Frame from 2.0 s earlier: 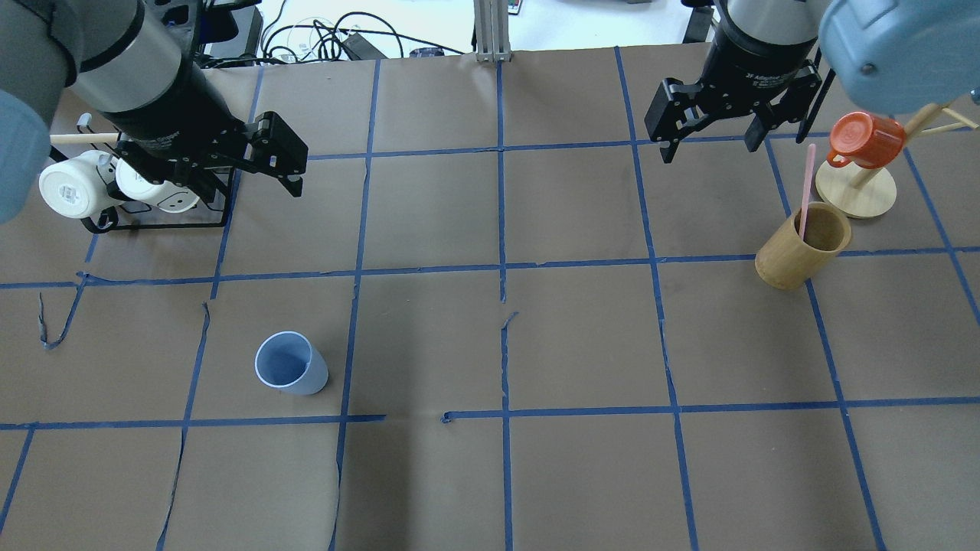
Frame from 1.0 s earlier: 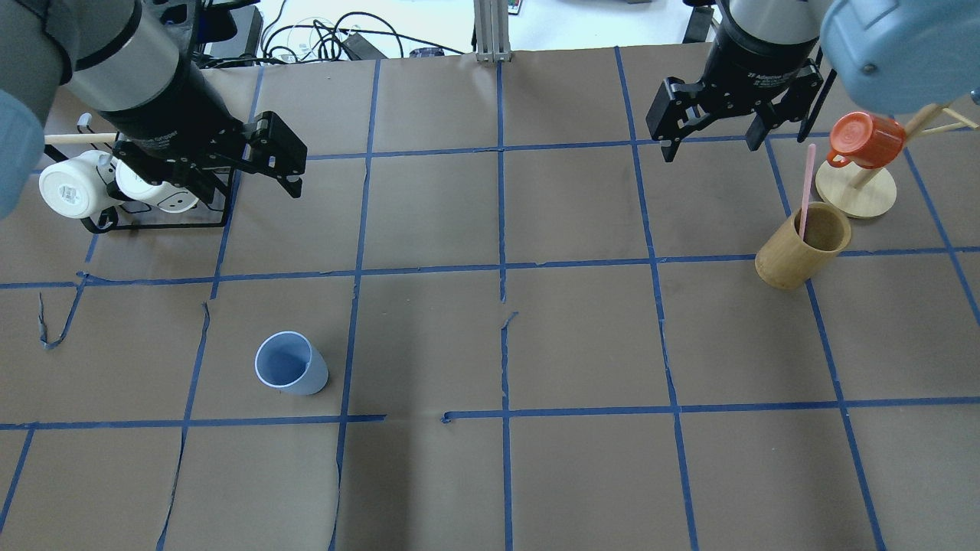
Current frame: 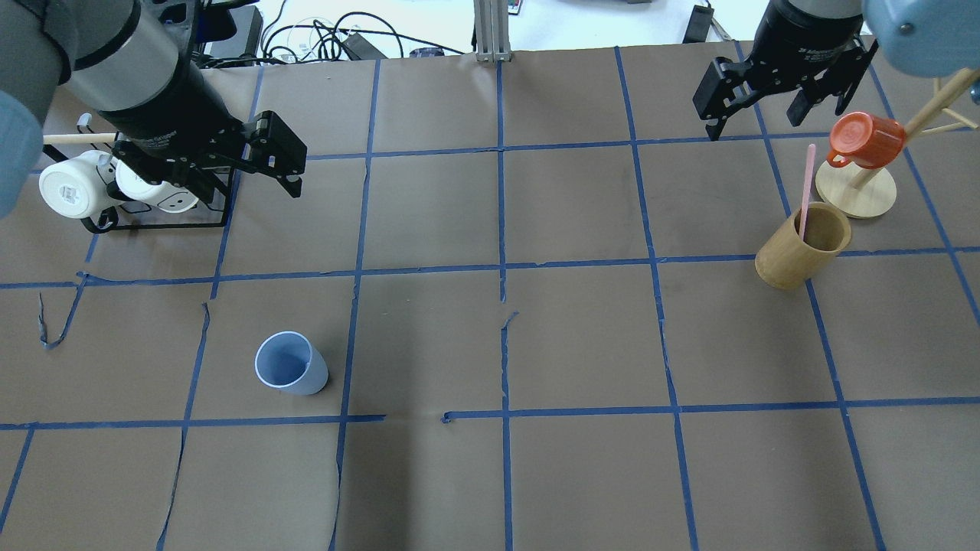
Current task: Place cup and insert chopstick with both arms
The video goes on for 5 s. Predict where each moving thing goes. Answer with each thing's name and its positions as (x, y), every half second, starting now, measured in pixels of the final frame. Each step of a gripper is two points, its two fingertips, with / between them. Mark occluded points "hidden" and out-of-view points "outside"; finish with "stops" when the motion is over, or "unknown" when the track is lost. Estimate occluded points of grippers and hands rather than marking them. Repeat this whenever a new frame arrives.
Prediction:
light blue cup: (291, 363) (291, 363) (291, 363) (291, 363) (293, 363) (295, 363) (300, 346) (328, 277) (404, 207) (469, 176) (494, 178)
robot's left gripper: (216, 196)/(296, 189) (217, 198)/(296, 191) (230, 217)/(307, 210) (266, 303)/(334, 298) (288, 346)/(349, 344) (303, 362)/(348, 361) (321, 344)/(324, 344) (345, 265)/(348, 265) (427, 187)/(430, 186) (493, 159)/(496, 159) (502, 167)/(518, 166)
robot's right gripper: (714, 133)/(790, 120) (732, 106)/(800, 84) (774, 134)/(828, 105) (779, 173)/(828, 146) (782, 182)/(825, 157) (797, 182)/(826, 167) (804, 180)/(821, 172) (806, 180)/(819, 173) (806, 176)/(820, 169) (806, 175)/(818, 169) (806, 172)/(811, 170)

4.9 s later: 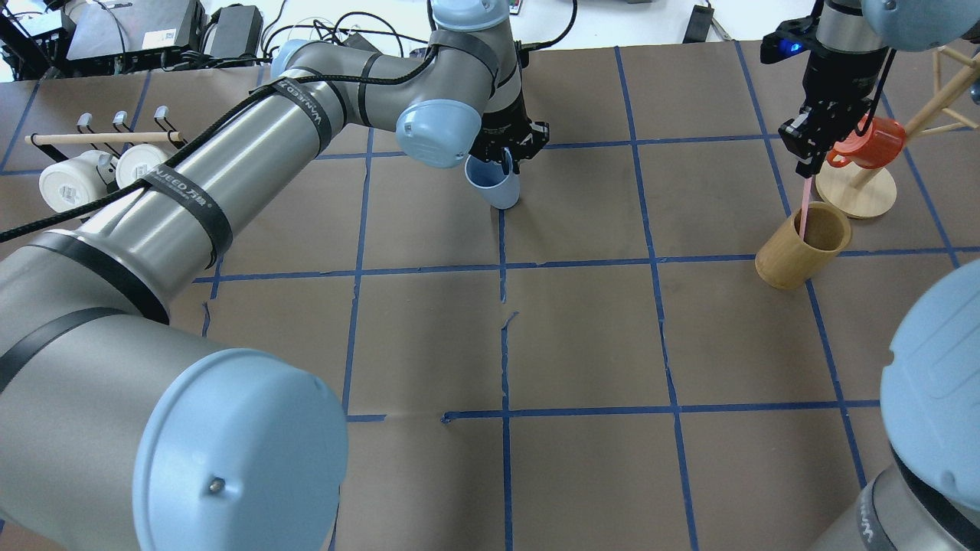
pink chopstick: (805, 201) (792, 171) (778, 142) (750, 117) (642, 121) (533, 125) (511, 135) (511, 151) (527, 170) stops
robot's left gripper: (506, 166)/(513, 165) (483, 155)/(525, 151) (424, 148)/(489, 140) (353, 209)/(429, 199) (273, 213)/(351, 211) (240, 192)/(319, 191) stops
robot's right gripper: (805, 173)/(812, 170) (816, 159)/(822, 156) (834, 116)/(841, 113) (758, 52)/(765, 50) (594, 46)/(602, 44) (523, 83)/(530, 82) (514, 97)/(520, 96) (511, 113)/(519, 112) (499, 91)/(542, 87) (581, 65)/(652, 52) (689, 109)/(765, 88)

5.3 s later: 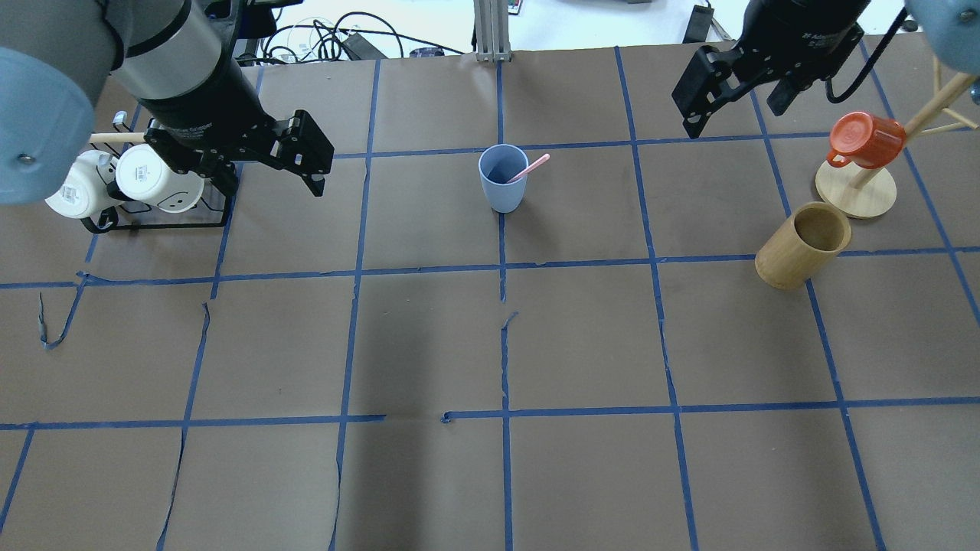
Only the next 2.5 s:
robot's right gripper: (693, 129)/(770, 109) (687, 134)/(769, 122) (688, 135)/(769, 124) (687, 133)/(767, 122) (691, 117)/(773, 104) (707, 116)/(792, 99)

